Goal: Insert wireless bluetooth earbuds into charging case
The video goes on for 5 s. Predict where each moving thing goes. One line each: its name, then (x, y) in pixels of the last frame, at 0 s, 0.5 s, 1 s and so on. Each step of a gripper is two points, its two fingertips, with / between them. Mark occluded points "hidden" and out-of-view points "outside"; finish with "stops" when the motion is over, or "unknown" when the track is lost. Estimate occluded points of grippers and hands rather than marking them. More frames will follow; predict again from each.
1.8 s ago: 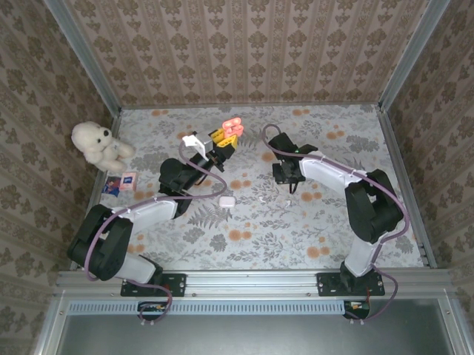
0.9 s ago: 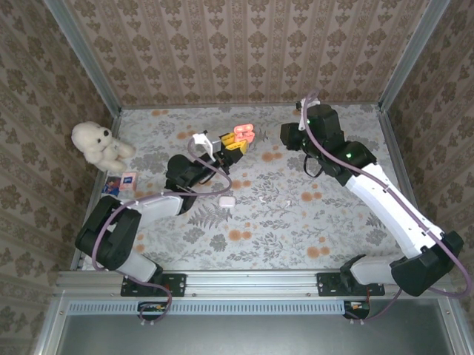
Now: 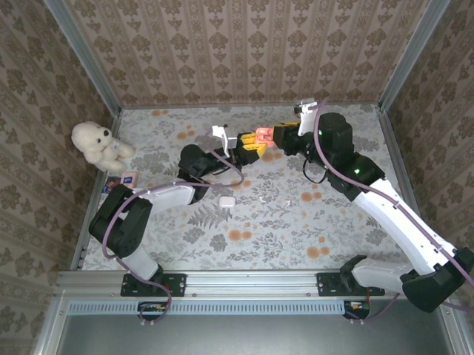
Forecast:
pink earbud: hidden hidden hidden hidden hidden hidden hidden hidden hidden (298, 223) (329, 234)
robot's right gripper: (274, 127)/(281, 125) (277, 126)/(284, 124) (275, 127)/(281, 125) (272, 126)/(279, 124) (271, 128)/(277, 126) (270, 127)/(276, 125) (269, 127)/(275, 125) (265, 130)/(272, 127) (265, 131)/(273, 127) (265, 132)/(276, 128) (277, 142)/(291, 139)

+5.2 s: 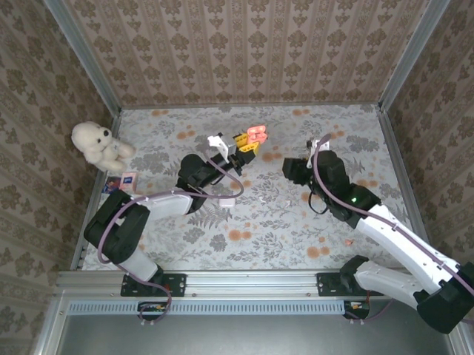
pink charging case: (257, 135) (252, 141) (255, 145) (259, 148) (258, 148) (258, 147) (258, 146) (258, 146) (256, 144) (253, 140) (252, 136)
robot's left gripper: (255, 136)/(258, 140) (250, 143)/(253, 147) (256, 149)/(259, 153) (256, 149)/(259, 153) (257, 149)/(260, 153) (256, 149)/(259, 153) (256, 148)/(259, 152) (256, 148)/(260, 152) (256, 148)/(259, 152) (249, 141)/(252, 144) (251, 137)/(254, 141)
robot's right gripper: (287, 160)/(303, 160) (331, 193)/(346, 204) (340, 215)/(351, 230) (341, 226)/(350, 240) (343, 232)/(352, 246) (343, 235)/(351, 247) (343, 234)/(349, 243) (345, 233)/(348, 238) (333, 217)/(337, 222) (305, 216)/(309, 220) (303, 204)/(307, 209)

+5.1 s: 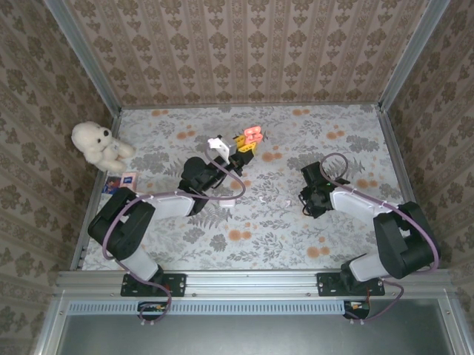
pink earbud: hidden hidden hidden hidden (309, 208) (308, 219) (308, 220) hidden hidden hidden hidden
robot's right gripper: (305, 201)/(308, 206) (304, 189)/(307, 203) (305, 162)/(314, 171) (300, 183)/(309, 188) (301, 192)/(308, 197) (306, 204)/(313, 210) (311, 216)/(318, 221) (305, 216)/(315, 223) (303, 216)/(312, 221) (306, 220)/(311, 223) (302, 197)/(305, 201)

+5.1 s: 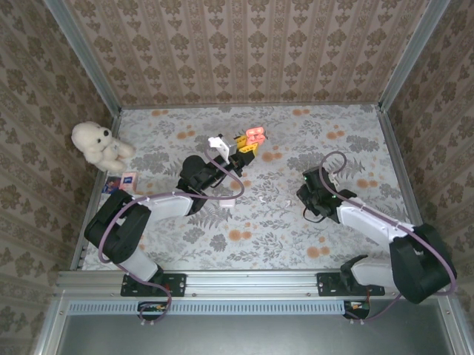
robot's right gripper: (303, 193)/(306, 196) (303, 191)/(305, 196) (311, 195)/(316, 205) (304, 182)/(311, 192) (286, 186)/(295, 193) (293, 188)/(302, 195) (310, 188)/(319, 196) (308, 190)/(318, 197) (304, 191)/(314, 196) (306, 197)/(313, 201) (307, 196)/(313, 199)

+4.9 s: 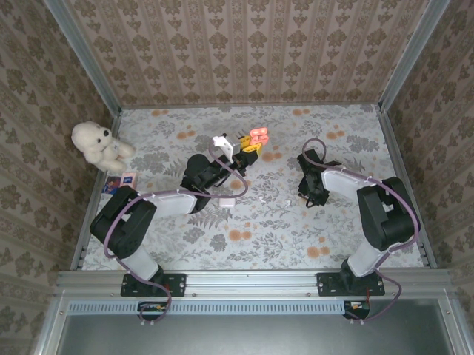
pink earbud: hidden hidden hidden hidden hidden (278, 167) (278, 167) (279, 171) (277, 183) stops
robot's right gripper: (306, 196)/(313, 200) (302, 190)/(307, 192) (281, 170)/(284, 173) (276, 167)/(279, 171) (278, 166)/(281, 173) (280, 162)/(286, 169) (272, 155)/(280, 161) (271, 159)/(279, 164) (270, 175)/(278, 180) (267, 168)/(277, 170) (269, 178)/(277, 175)

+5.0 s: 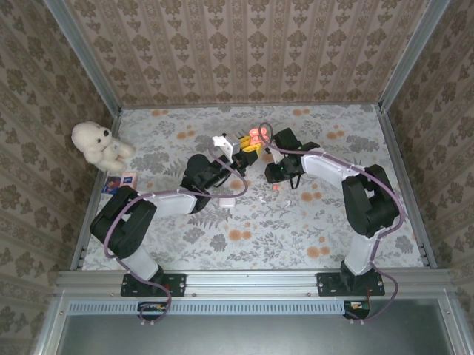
pink earbud: (276, 187) (277, 188) (277, 188) hidden hidden hidden (302, 198) (303, 200) hidden hidden hidden
robot's right gripper: (269, 178)/(277, 175) (268, 184)/(275, 182) (268, 187)/(274, 184) (277, 186)/(278, 186) (293, 189)/(295, 189) (297, 188)/(308, 192) (297, 190)/(311, 192) (301, 201)/(314, 202) (300, 189)/(311, 190) (297, 182)/(308, 184) (294, 179)/(303, 181)

